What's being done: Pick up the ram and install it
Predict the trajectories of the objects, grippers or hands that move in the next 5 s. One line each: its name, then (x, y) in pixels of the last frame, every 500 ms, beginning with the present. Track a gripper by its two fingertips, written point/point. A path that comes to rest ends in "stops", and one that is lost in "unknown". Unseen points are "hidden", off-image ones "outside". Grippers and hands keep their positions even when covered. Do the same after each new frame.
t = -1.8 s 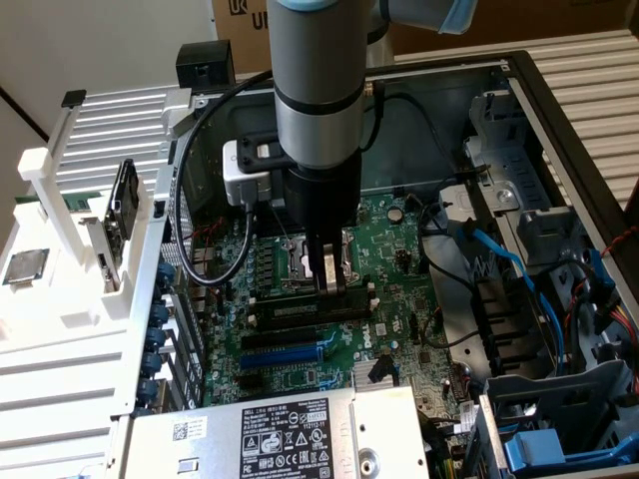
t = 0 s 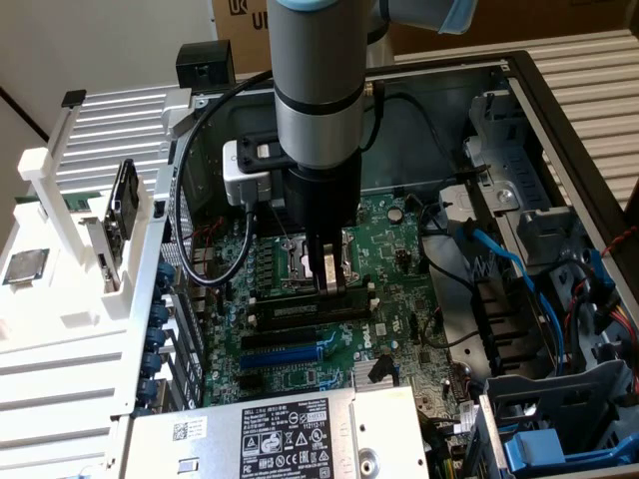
black robot gripper: (332, 309)/(332, 304) (332, 311)/(331, 302) (332, 312)/(330, 301) (332, 313)/(330, 300) (332, 313)/(330, 300) (332, 312)/(330, 300) (332, 310)/(330, 297) (331, 305)/(329, 292) (329, 301)/(327, 288) stops

